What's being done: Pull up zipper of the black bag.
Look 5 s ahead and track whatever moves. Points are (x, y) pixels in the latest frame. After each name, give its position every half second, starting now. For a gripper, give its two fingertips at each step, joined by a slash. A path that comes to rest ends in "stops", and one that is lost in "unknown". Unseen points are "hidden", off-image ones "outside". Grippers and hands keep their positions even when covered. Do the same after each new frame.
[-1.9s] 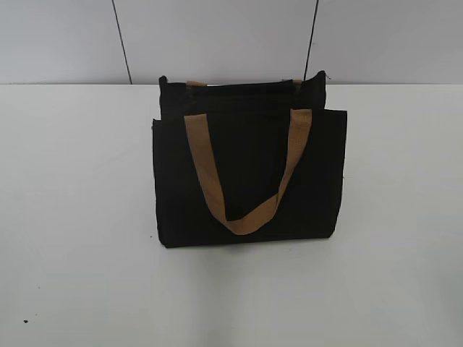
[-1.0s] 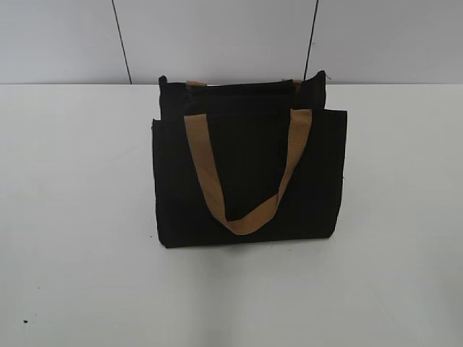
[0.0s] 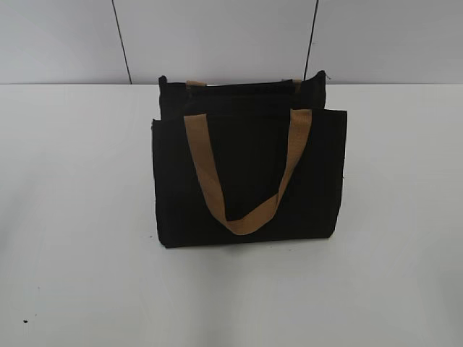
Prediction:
robot's left gripper: outside outside/(8, 102) (120, 161)/(133, 175) (157, 166)/(163, 180) (181, 164)/(185, 172) (177, 155)/(178, 157) (136, 106)/(138, 108) (123, 76)/(124, 77) (125, 72)/(127, 74) (126, 64)/(128, 65) (127, 65)/(129, 66)
robot's right gripper: outside outside outside outside outside outside outside outside outside (451, 84)/outside (230, 85)/(268, 78)

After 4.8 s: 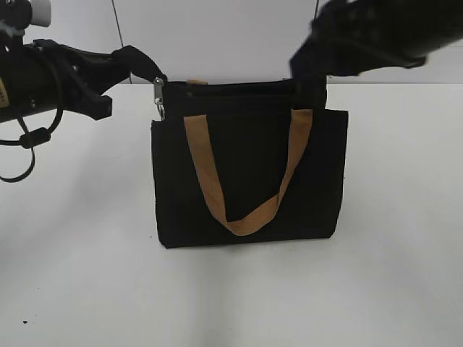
robot's left gripper: (127, 64)/(129, 66) (127, 65)/(129, 66) (127, 65)/(128, 66) (127, 64)/(129, 65) (128, 62)/(130, 63) (128, 61)/(130, 62) (128, 49)/(130, 50) (131, 50)/(133, 51) (128, 59)/(130, 60) (126, 70)/(128, 71) (109, 60)/(111, 61)
robot's right gripper: (294, 80)/(336, 73) (155, 89)/(185, 85) (149, 114)/(171, 112) (153, 114)/(174, 116) (165, 111)/(165, 111) (149, 104)/(174, 109) (148, 113)/(174, 117) (164, 116)/(165, 116) (157, 108)/(158, 108) (176, 111)/(177, 112) (201, 107)/(201, 107)

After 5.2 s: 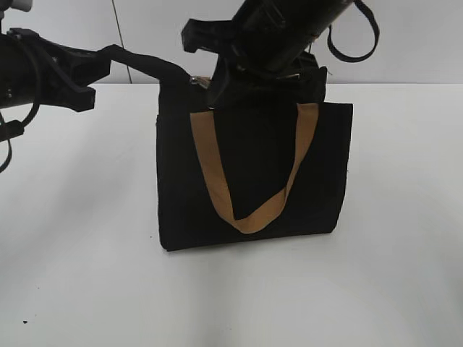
black zippered bag with brown handles: (250, 160) (247, 165) (248, 163) (238, 163) (242, 165) stops
robot's left gripper: (105, 62)/(107, 63) (98, 69)/(101, 70) (98, 70)/(100, 71) (62, 104)/(76, 107) (28, 235)/(57, 242) outside/(6, 320) outside outside stops
robot's right gripper: (219, 103)/(219, 103) (277, 111)/(277, 111) (328, 111)/(329, 111) (329, 112)/(345, 110) (337, 87)/(375, 80) (447, 13)/outside outside outside stops

